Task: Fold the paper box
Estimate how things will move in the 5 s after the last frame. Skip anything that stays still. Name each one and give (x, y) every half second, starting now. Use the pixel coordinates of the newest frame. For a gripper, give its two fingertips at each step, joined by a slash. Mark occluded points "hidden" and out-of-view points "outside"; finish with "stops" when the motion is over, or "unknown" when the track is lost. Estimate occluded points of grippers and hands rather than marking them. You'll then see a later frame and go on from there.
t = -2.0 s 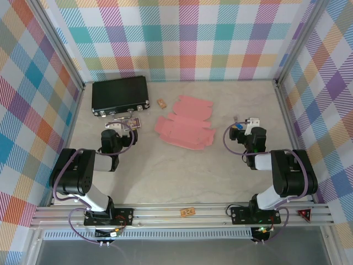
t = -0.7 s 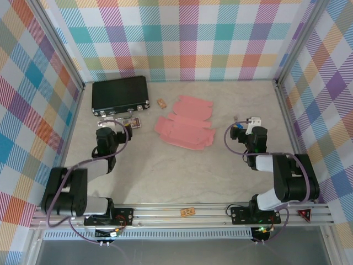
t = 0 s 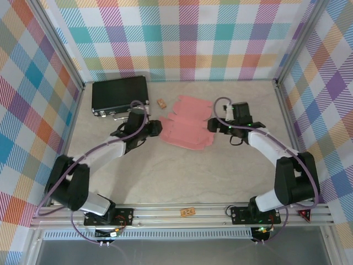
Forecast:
pink paper box: (187, 124) (187, 124) (188, 125) (188, 136) (189, 137) (190, 139) (191, 140) (192, 143) (191, 147) (190, 148) (189, 150)
robot's left gripper: (154, 125)/(159, 125) (176, 131)/(176, 131) (176, 140)/(176, 140) (169, 147)/(169, 147) (169, 141)/(170, 141) (179, 147)/(179, 147) (174, 146)/(174, 146) (175, 137)/(176, 137) (175, 131)/(180, 131) (176, 143)/(177, 143) (182, 139)/(183, 139)
robot's right gripper: (210, 125)/(225, 126) (200, 133)/(202, 133) (199, 143)/(202, 143) (191, 158)/(193, 158) (194, 133)/(197, 133) (196, 125)/(198, 126) (200, 135)/(202, 135) (196, 156)/(198, 156) (199, 145)/(203, 146) (206, 159)/(209, 159) (194, 168)/(196, 168)

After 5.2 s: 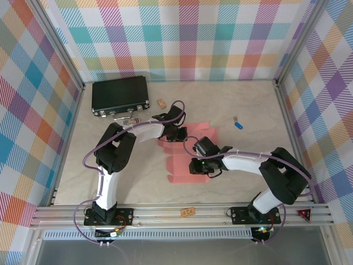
robot's left gripper: (183, 139)/(184, 139) (174, 123)/(180, 122) (161, 120)/(170, 119) (162, 123)/(170, 123) (166, 124)/(172, 123) (172, 124)/(176, 123) (173, 124)/(178, 124) (169, 121)/(175, 120) (181, 140)/(181, 140) (180, 144)/(180, 144) (180, 144)/(180, 144)
robot's right gripper: (191, 171)/(193, 171) (190, 152)/(193, 152) (187, 153)/(189, 153) (186, 153)/(188, 154) (186, 153)/(188, 154) (186, 153)/(188, 154) (186, 153)/(188, 154) (193, 135)/(197, 136) (210, 125)/(216, 127) stops

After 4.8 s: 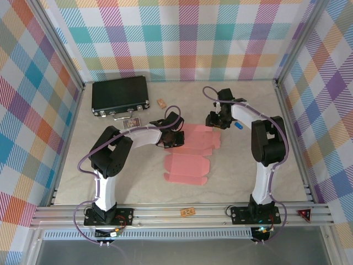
robot's left gripper: (180, 144)/(180, 144) (180, 144)/(181, 144) (180, 144)/(181, 144) (180, 144)/(181, 144) (179, 143)/(183, 143) (161, 146)/(169, 145) (160, 149)/(169, 147) (165, 150)/(171, 148) (168, 148)/(172, 147) (175, 147)/(180, 146) (173, 146)/(179, 146)
robot's right gripper: (208, 125)/(215, 127) (206, 126)/(212, 128) (201, 125)/(206, 127) (197, 125)/(203, 126) (201, 118)/(208, 119) (197, 141)/(203, 142) (192, 152)/(196, 152) stops

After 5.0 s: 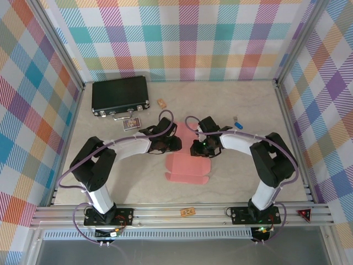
robot's left gripper: (174, 147)/(179, 146) (179, 140)/(179, 140) (185, 150)/(185, 150) (185, 151)/(185, 151) (185, 151)/(185, 151) (184, 151)/(184, 151) (185, 149)/(185, 149) (183, 149)/(183, 149) (174, 164)/(174, 164) (170, 160)/(170, 160) (170, 158)/(170, 158)
robot's right gripper: (192, 154)/(195, 155) (202, 145)/(206, 146) (211, 151)/(217, 153) (208, 152)/(215, 154) (204, 151)/(210, 152) (200, 151)/(203, 153) (201, 147)/(205, 148) (196, 132)/(199, 133) (195, 139)/(197, 139) (200, 149)/(203, 149) (202, 122)/(211, 121)

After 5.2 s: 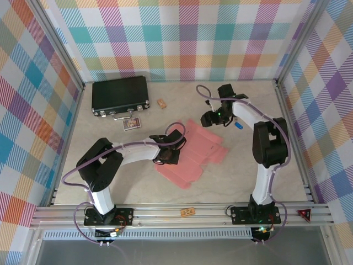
pink paper box: (190, 152) (190, 152) (190, 152) (190, 152) (190, 152) (190, 152) (190, 153) (191, 150) (192, 147) (192, 144) (192, 143)
robot's left gripper: (170, 158)/(170, 158) (170, 158)/(170, 158) (170, 158)/(170, 158) (170, 158)/(170, 158) (170, 158)/(170, 158) (170, 158)/(170, 158) (170, 158)/(170, 158) (178, 153)/(178, 153) (175, 149)/(179, 148) (170, 157)/(170, 157) (172, 156)/(172, 156)
robot's right gripper: (203, 125)/(212, 122) (202, 131)/(210, 127) (202, 134)/(209, 132) (203, 134)/(208, 132) (203, 132)/(207, 130) (204, 132)/(206, 130) (205, 132)/(205, 132) (203, 125)/(203, 124) (202, 123)/(202, 122) (199, 121)/(199, 120) (195, 123)/(195, 122)

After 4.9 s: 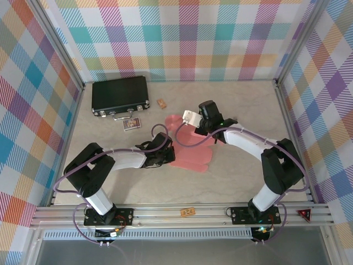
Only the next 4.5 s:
robot's left gripper: (172, 156)/(172, 156) (172, 155)/(172, 155) (173, 155)/(173, 155) (170, 156)/(172, 156) (146, 141)/(152, 139) (143, 128)/(148, 127) (154, 123)/(156, 122) (161, 126)/(163, 126) (162, 130)/(164, 130) (165, 131)/(166, 131)
robot's right gripper: (196, 121)/(196, 121) (193, 126)/(193, 126) (190, 129)/(190, 129) (190, 128)/(190, 128) stops

